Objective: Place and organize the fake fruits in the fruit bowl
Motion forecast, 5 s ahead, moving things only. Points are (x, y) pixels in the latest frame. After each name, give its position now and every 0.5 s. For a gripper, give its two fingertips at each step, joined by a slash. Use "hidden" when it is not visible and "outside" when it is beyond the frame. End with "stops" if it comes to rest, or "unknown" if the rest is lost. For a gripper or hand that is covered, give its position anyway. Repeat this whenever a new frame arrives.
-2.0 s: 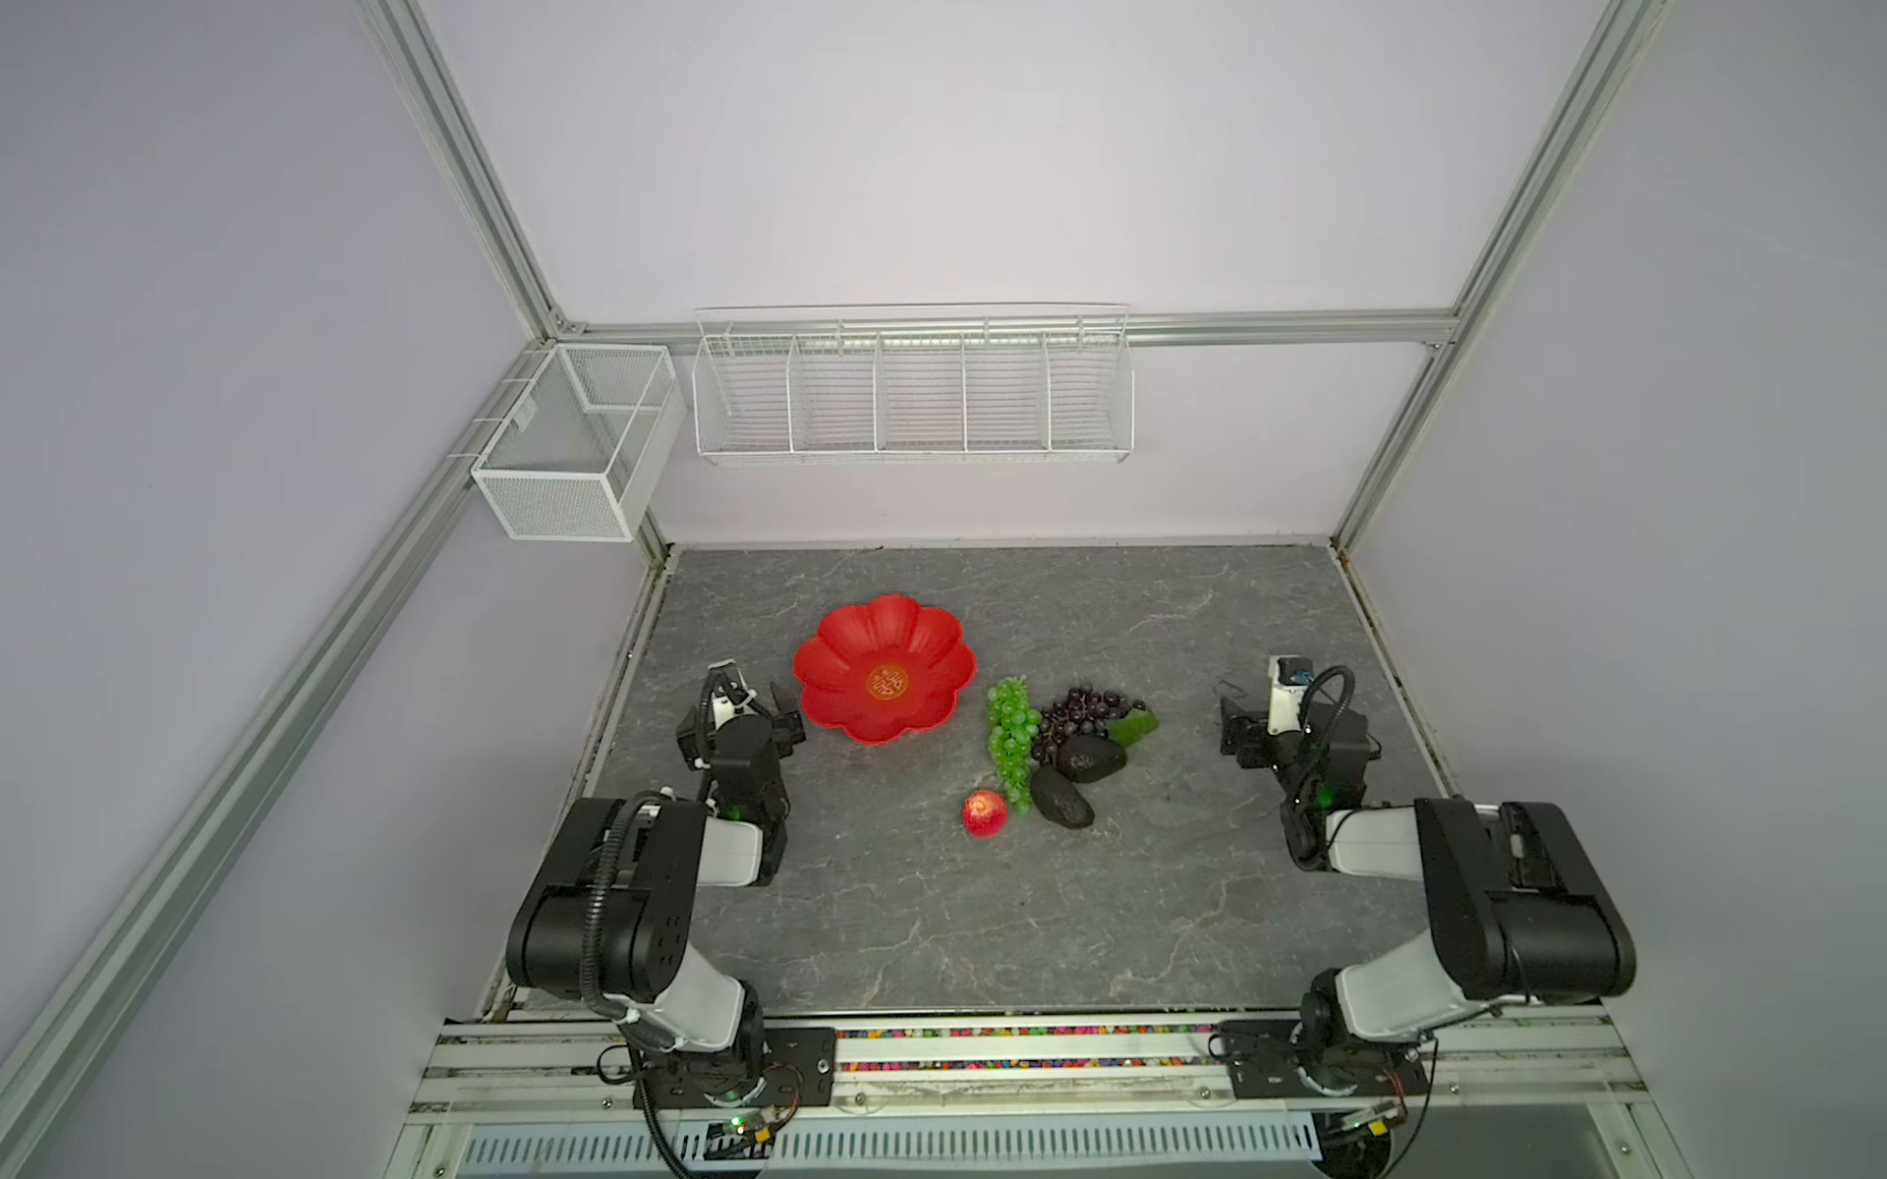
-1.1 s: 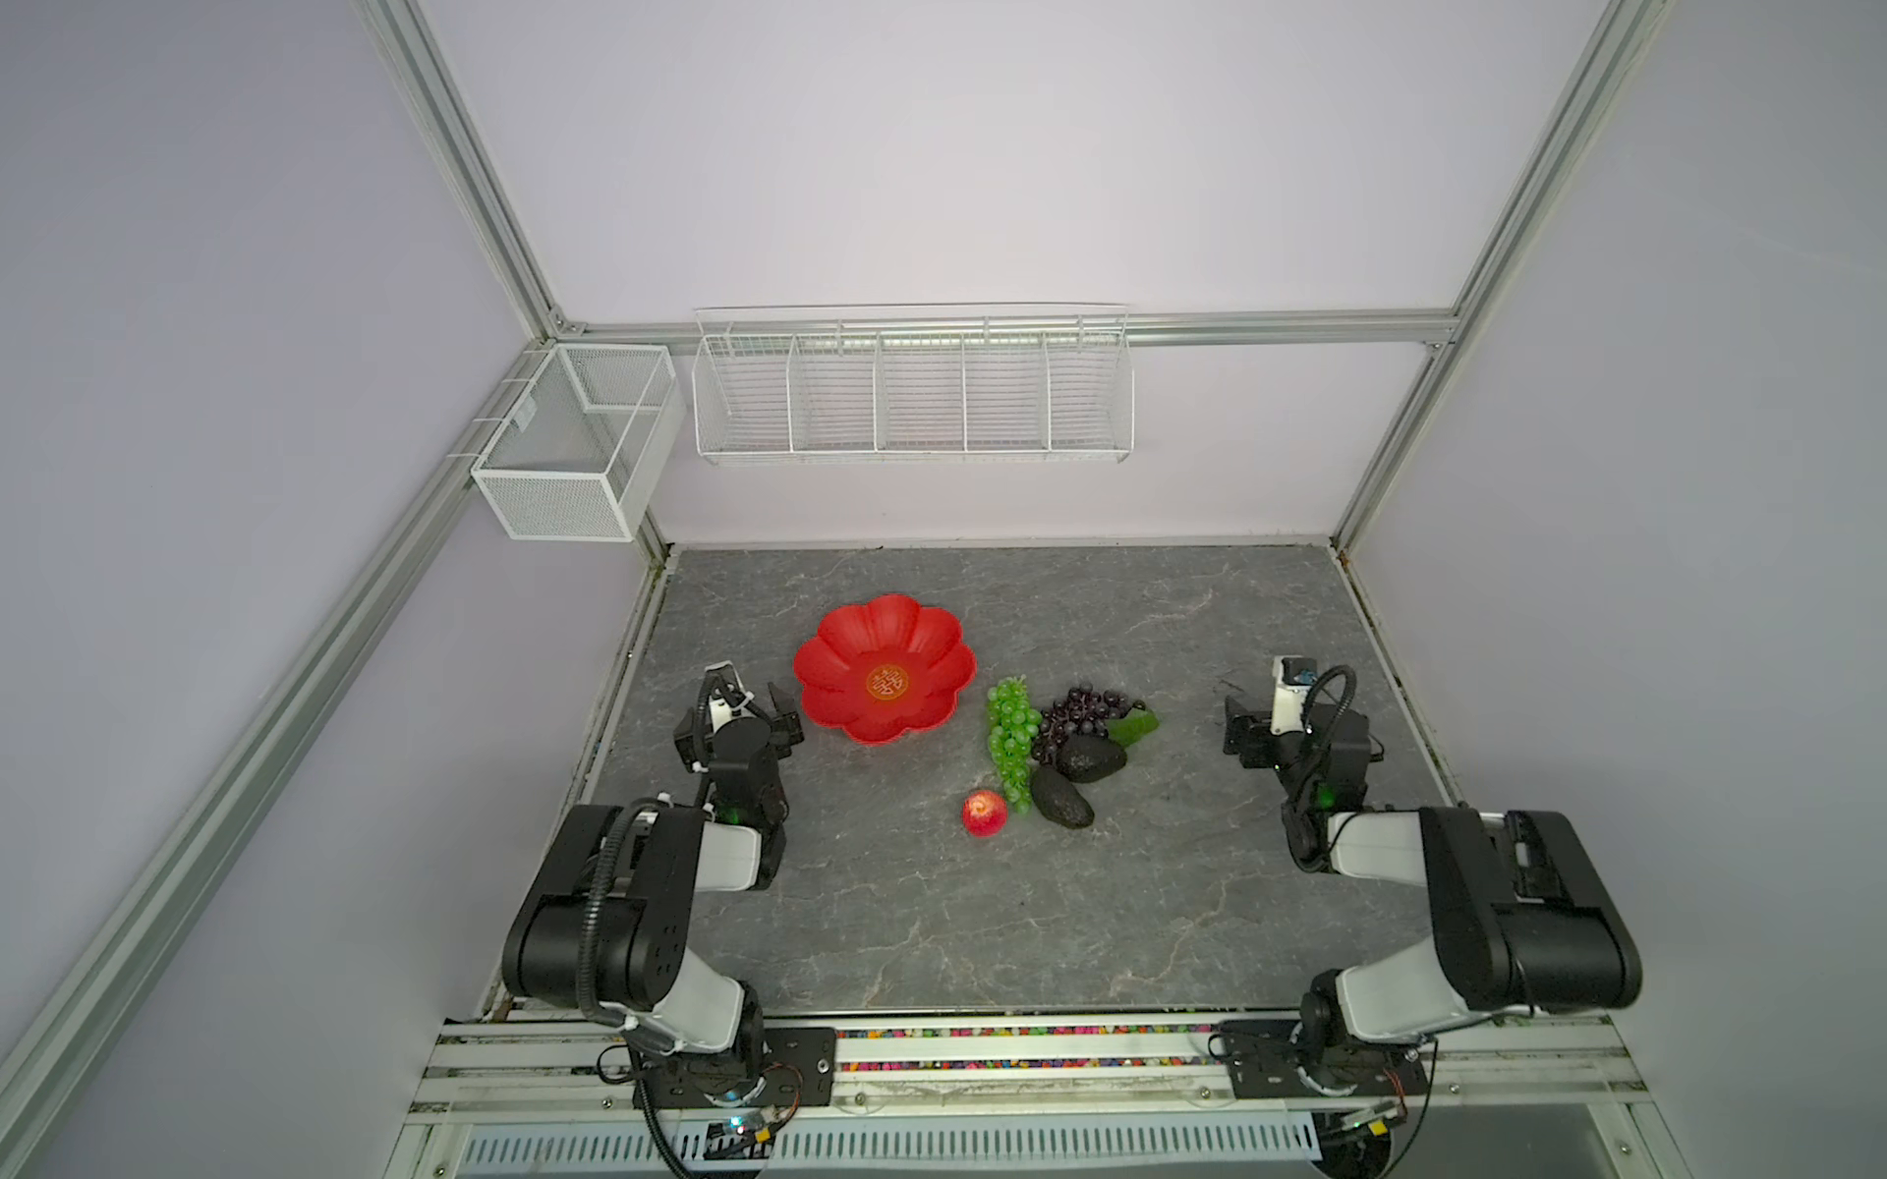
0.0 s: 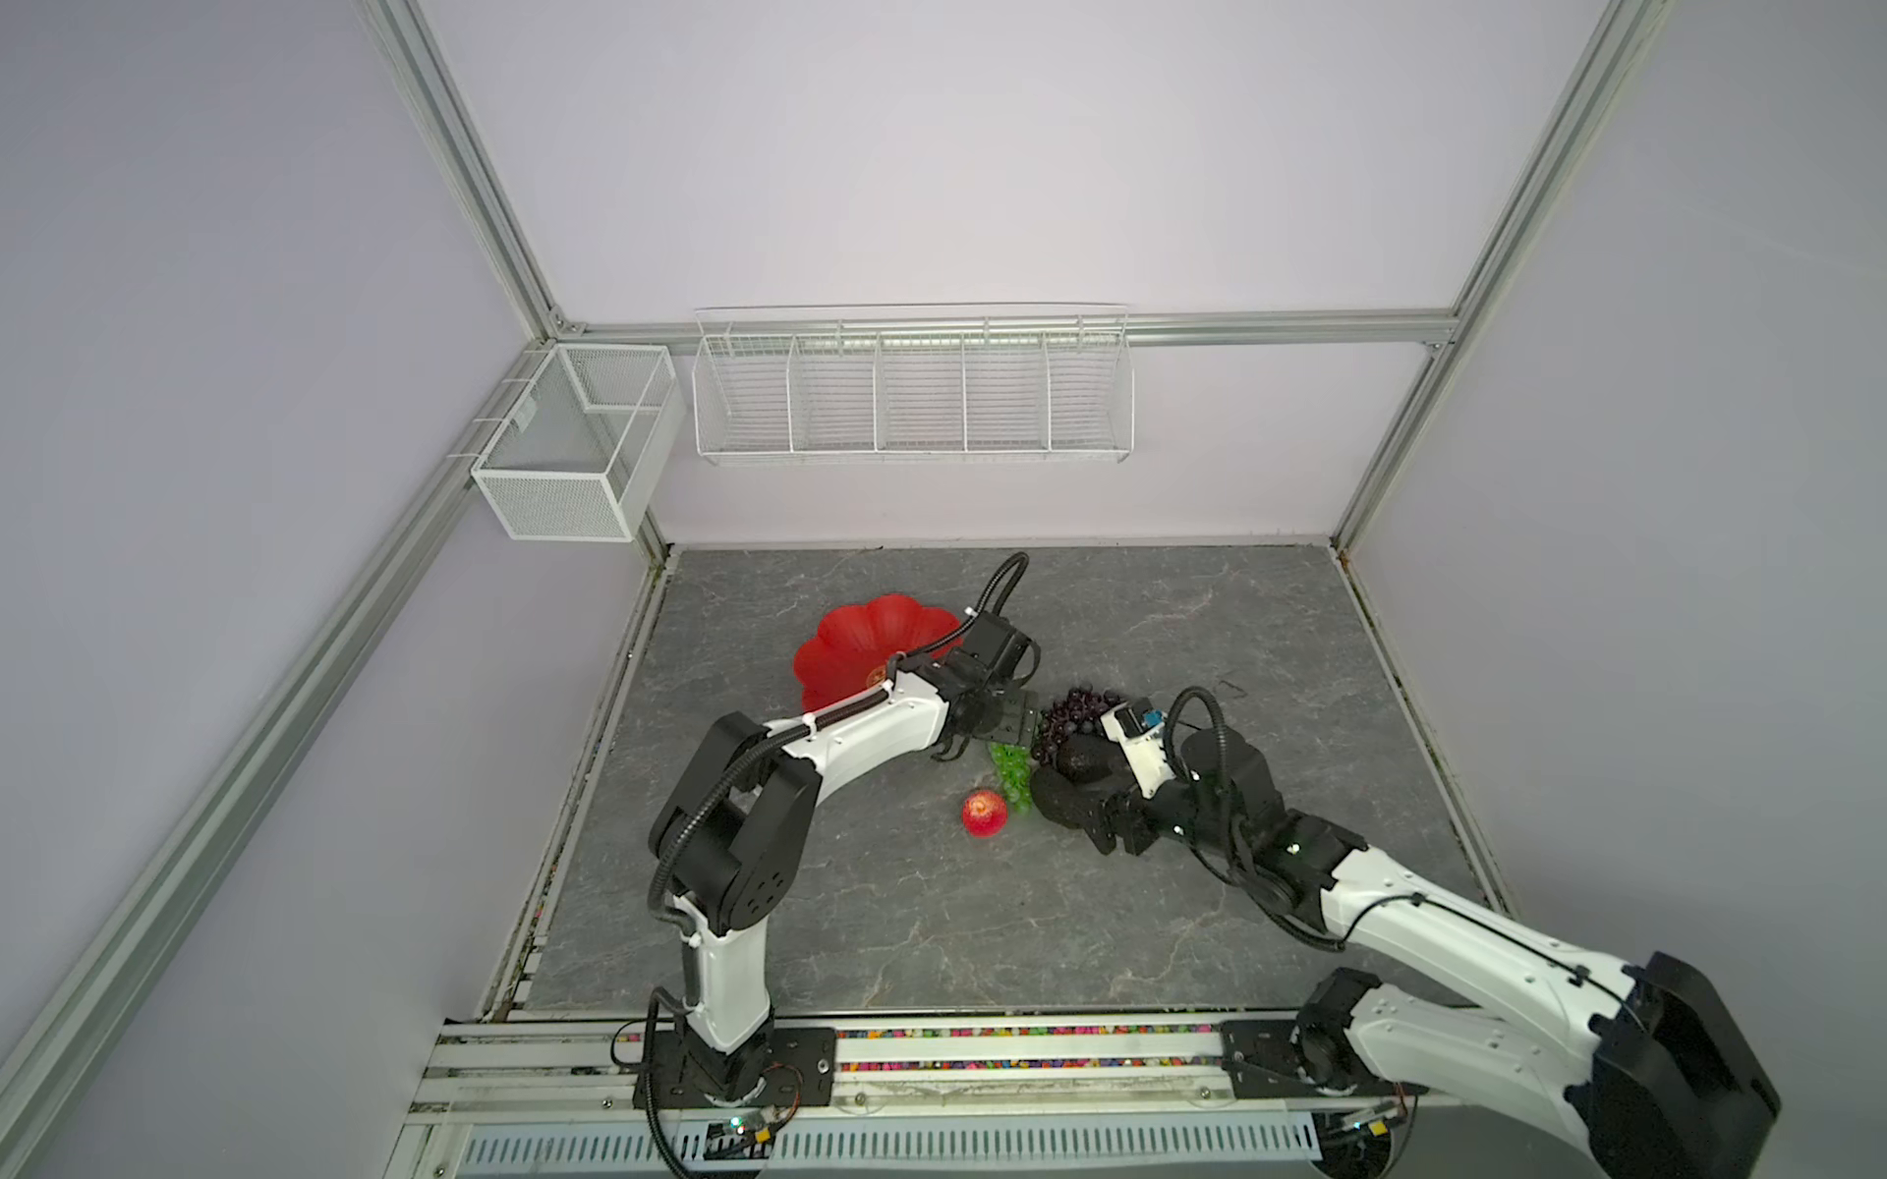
green grape bunch: (1011, 737) (1011, 736) (1008, 723) (982, 677) (885, 671) (884, 687) (877, 691) stops
left gripper: (988, 710)/(1035, 719) (995, 727)/(1036, 736) (996, 709)/(1022, 715) (964, 654)/(988, 659) (869, 651)/(896, 657) (875, 666)/(904, 673) (959, 662)/(982, 684) (1041, 670)/(1057, 702) (1082, 698)/(1067, 732) (1086, 705)/(1066, 734) (1076, 698)/(1058, 719)
right gripper: (1079, 831)/(1094, 793) (1072, 827)/(1087, 789) (1066, 817)/(1081, 779) (1061, 793)/(1075, 758) (1056, 793)/(1070, 758) (1060, 790)/(1073, 755) (1096, 770)/(1097, 732) (1133, 775)/(1127, 739) stops

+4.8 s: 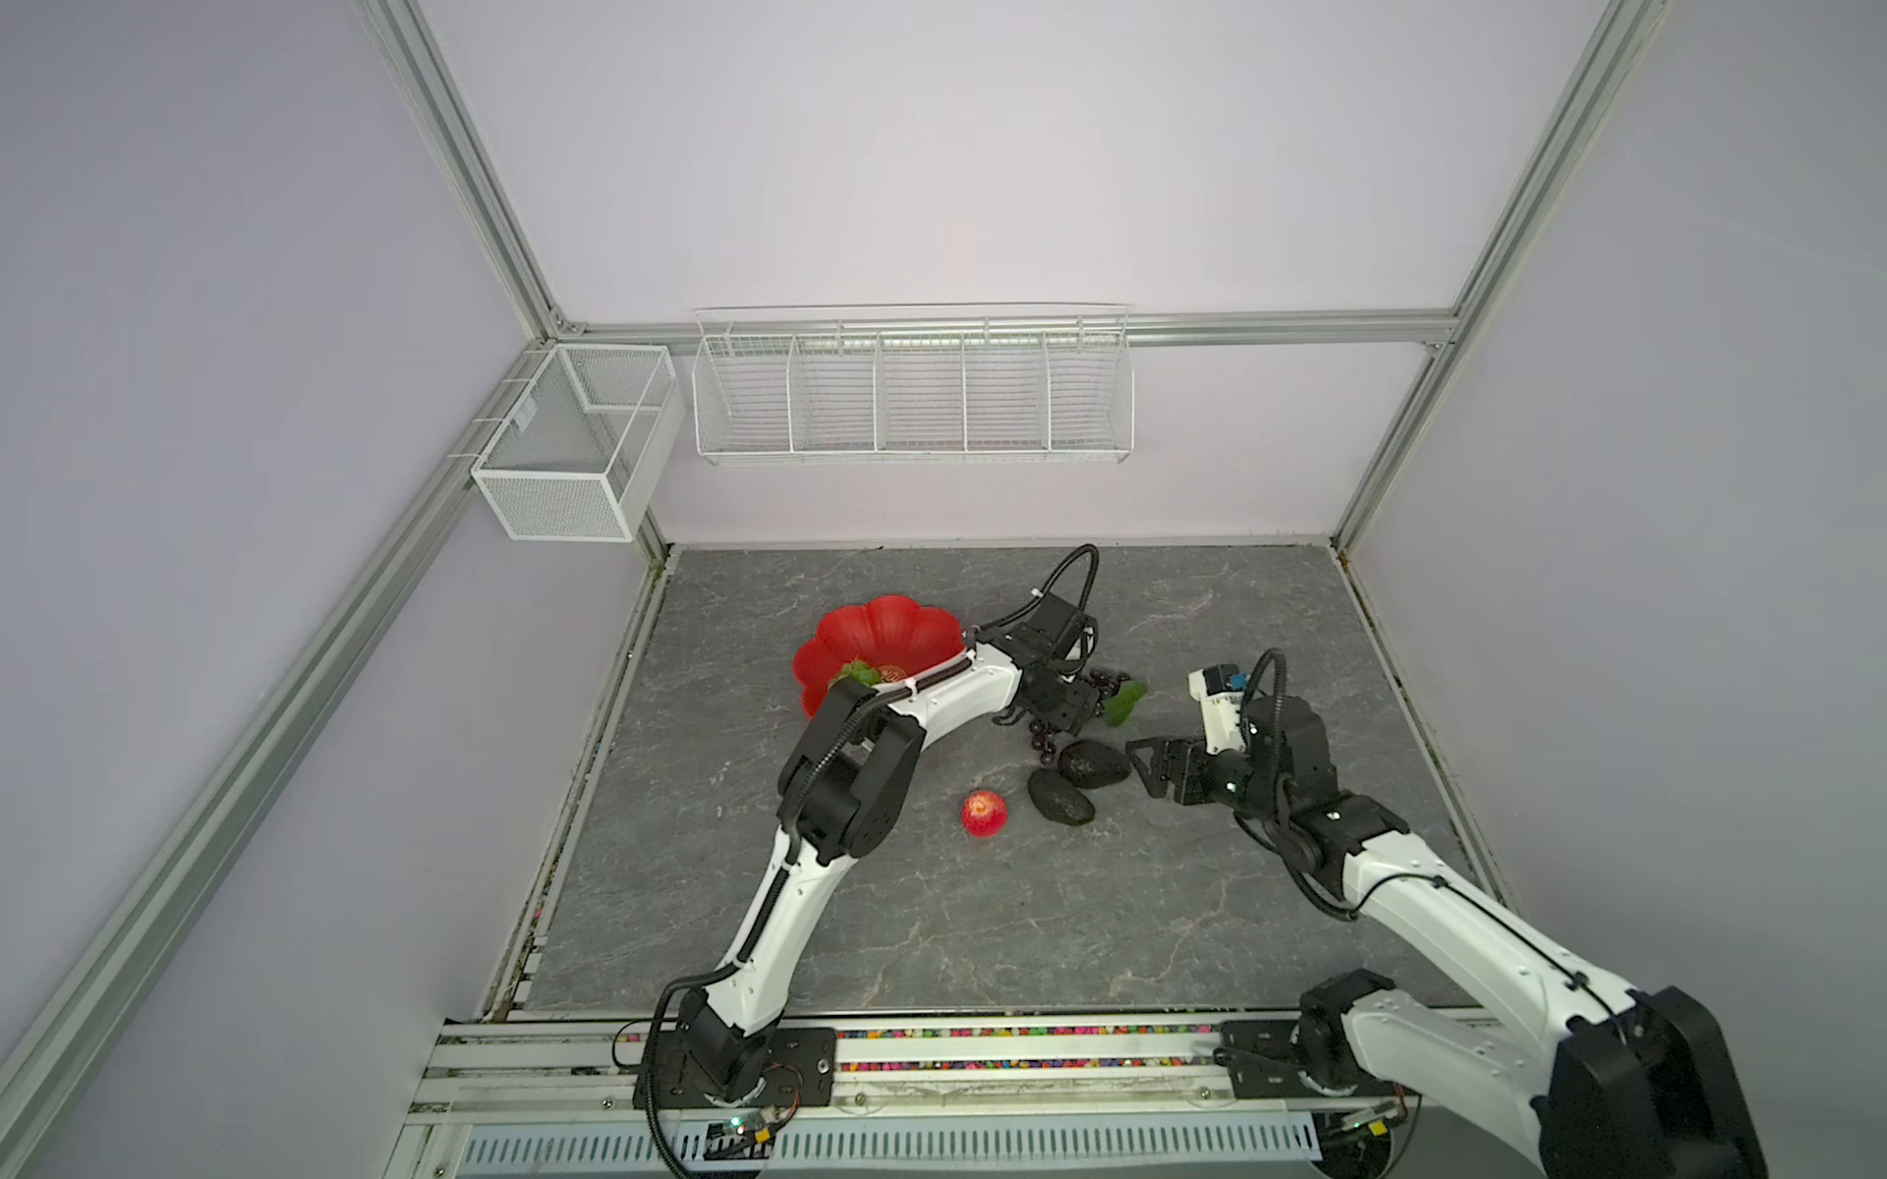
purple grape bunch with leaf: (1082, 707) (1059, 703) (1014, 652) (945, 640) (905, 653) stops
left gripper: (1082, 702)/(1064, 722) (1063, 692)/(1046, 713) (1015, 640)/(1006, 663) (945, 631)/(953, 650) (909, 650)/(930, 664) (933, 684)/(962, 697) (957, 717)/(994, 729) (962, 805)/(1005, 812) (964, 825)/(1003, 831) (932, 752)/(970, 760) (905, 690)/(943, 696)
right gripper: (1135, 781)/(1126, 746) (1130, 781)/(1122, 746) (1121, 775)/(1112, 739) (1111, 770)/(1104, 735) (1105, 770)/(1100, 734) (1097, 778)/(1094, 743) (1089, 786)/(1088, 751) (1072, 806)/(1077, 770) (1068, 810)/(1076, 775) (1058, 781)/(1058, 748) (1053, 775)/(1050, 743)

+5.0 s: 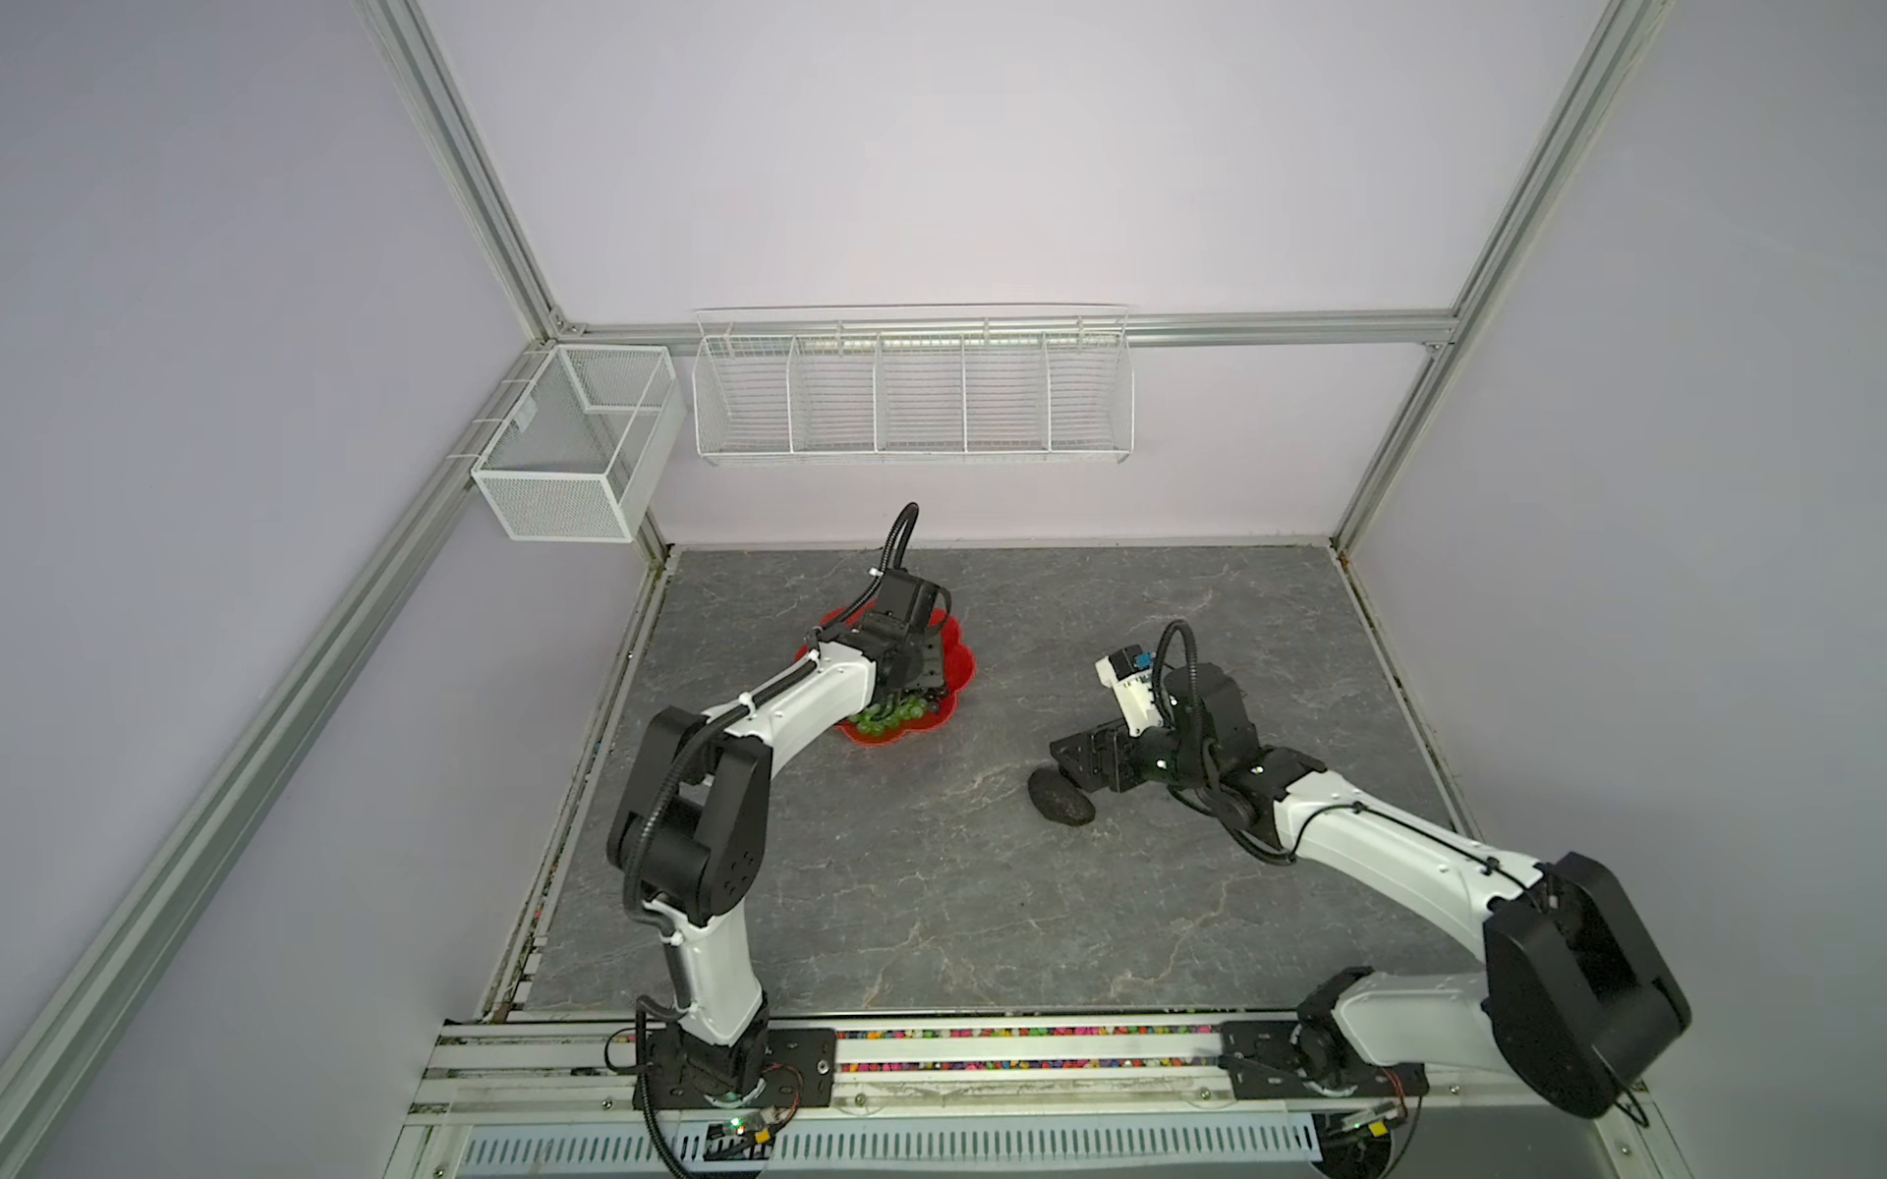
dark avocado: (1061, 796) (1061, 796) (1061, 796) (1061, 796) (1061, 796) (1057, 804) (1044, 814) (932, 681) (857, 634) stops
left gripper: (905, 690)/(943, 696) (899, 696)/(946, 700) (920, 696)/(967, 702) (1012, 769)/(1051, 775) (1039, 808)/(1086, 800) (1037, 813)/(1080, 808) (1023, 816)/(1064, 816) (911, 684)/(952, 687) (837, 636)/(879, 639) (833, 635)/(880, 638) (856, 654)/(911, 655)
right gripper: (1053, 775)/(1050, 743) (1057, 773)/(1056, 741) (1085, 766)/(1082, 731) (1130, 823)/(1115, 791) (1135, 831)/(1123, 798) (1131, 833)/(1119, 801) (1123, 828)/(1112, 799) (1044, 787)/(1056, 760) (1015, 775)/(1030, 760) (1025, 773)/(1040, 758) (1062, 770)/(1074, 751)

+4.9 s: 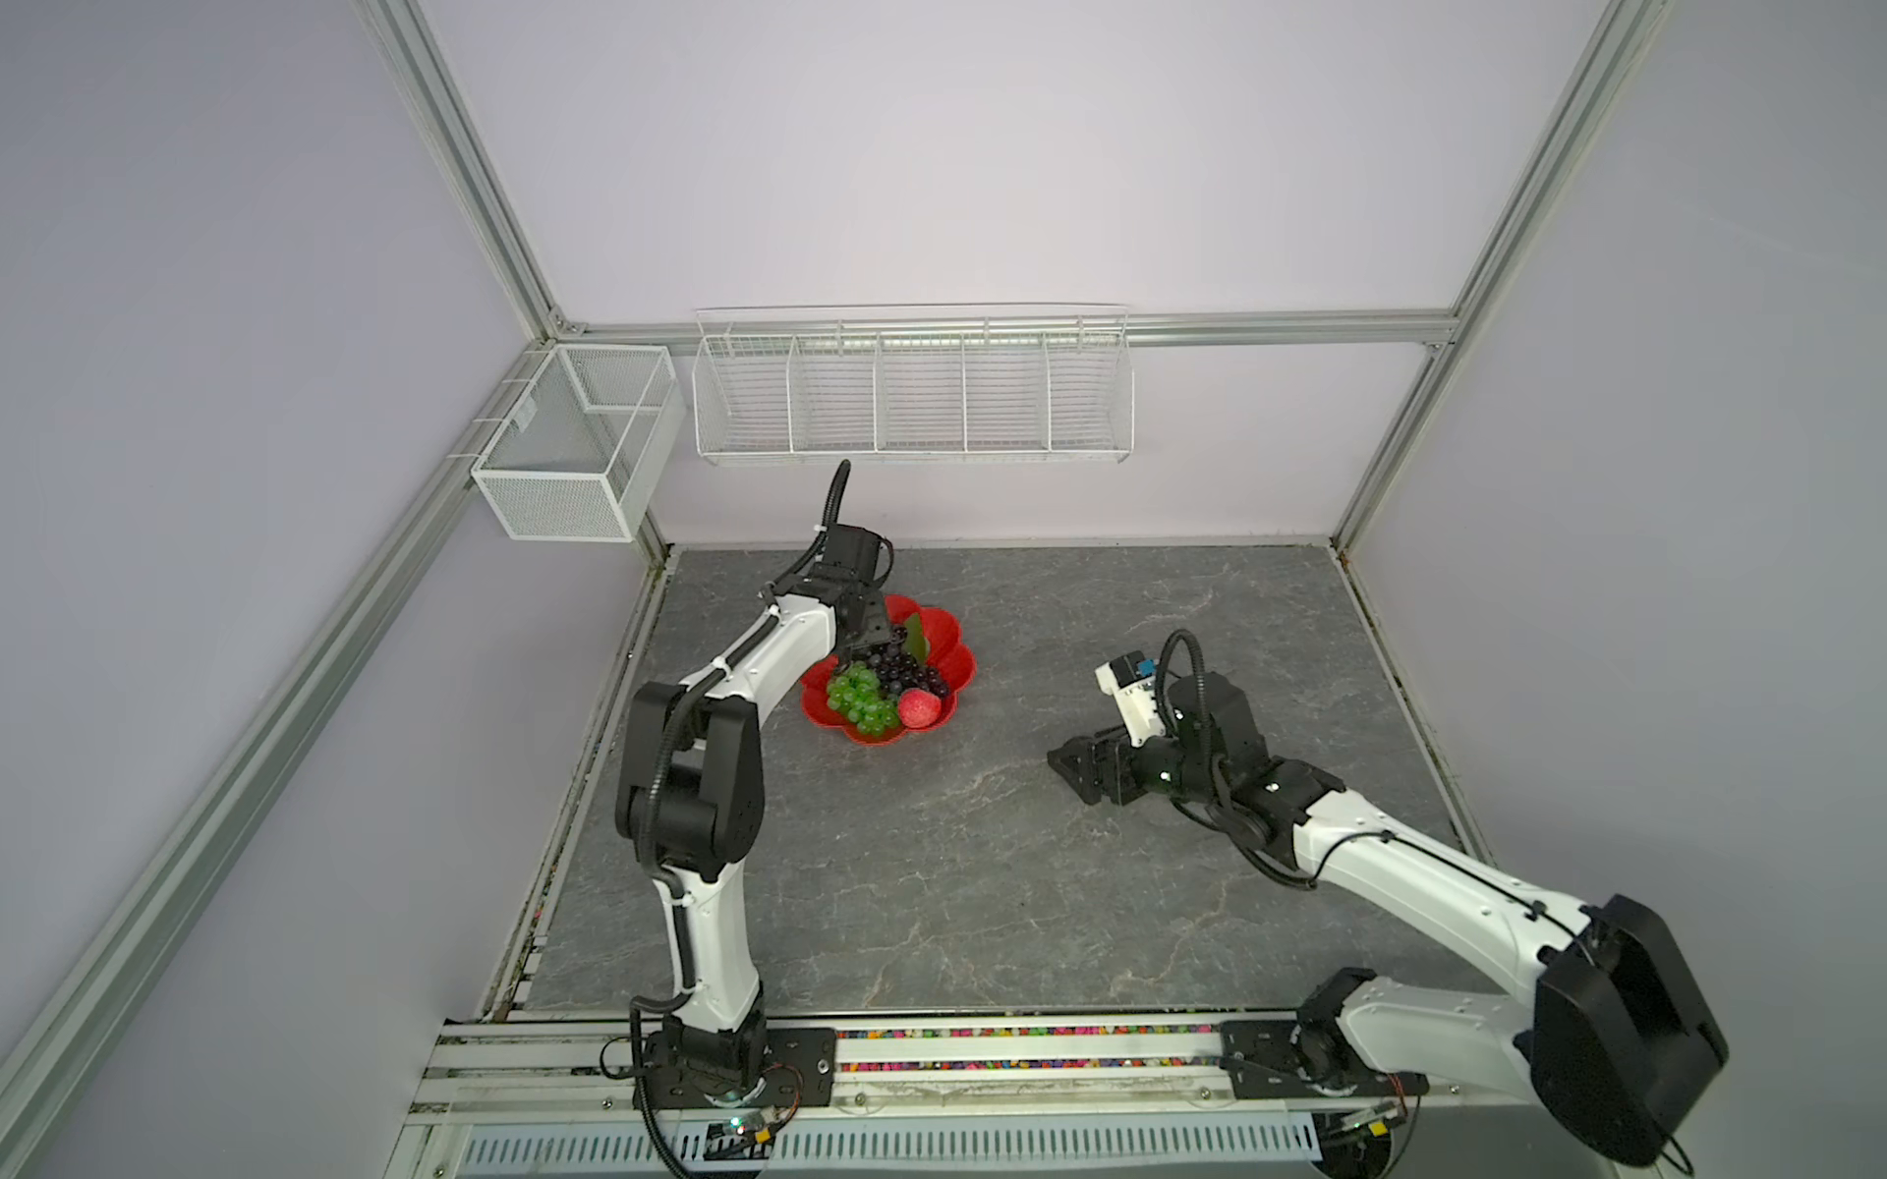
dark avocado: (1094, 766) (1094, 766) (1094, 766) (1089, 764) (1042, 728) (914, 671) (837, 656) (824, 657) stops
left gripper: (829, 640)/(885, 643) (965, 710)/(1017, 705) (1057, 761)/(1106, 752) (1070, 770)/(1116, 764) (1023, 732)/(1066, 728) (893, 675)/(936, 673) (817, 657)/(861, 659) (802, 657)/(849, 660) (791, 654)/(843, 656) (747, 671)/(813, 677) (686, 728)/(762, 721)
right gripper: (1047, 766)/(1061, 749) (1122, 783)/(1122, 760) (1166, 793)/(1156, 766) (1165, 793)/(1153, 766) (1140, 791)/(1129, 768) (1053, 774)/(1056, 755) (1002, 767)/(1014, 749) (992, 765)/(1005, 749) (1003, 747)/(1014, 733) (1118, 719)/(1117, 687) (1235, 748)/(1241, 711)

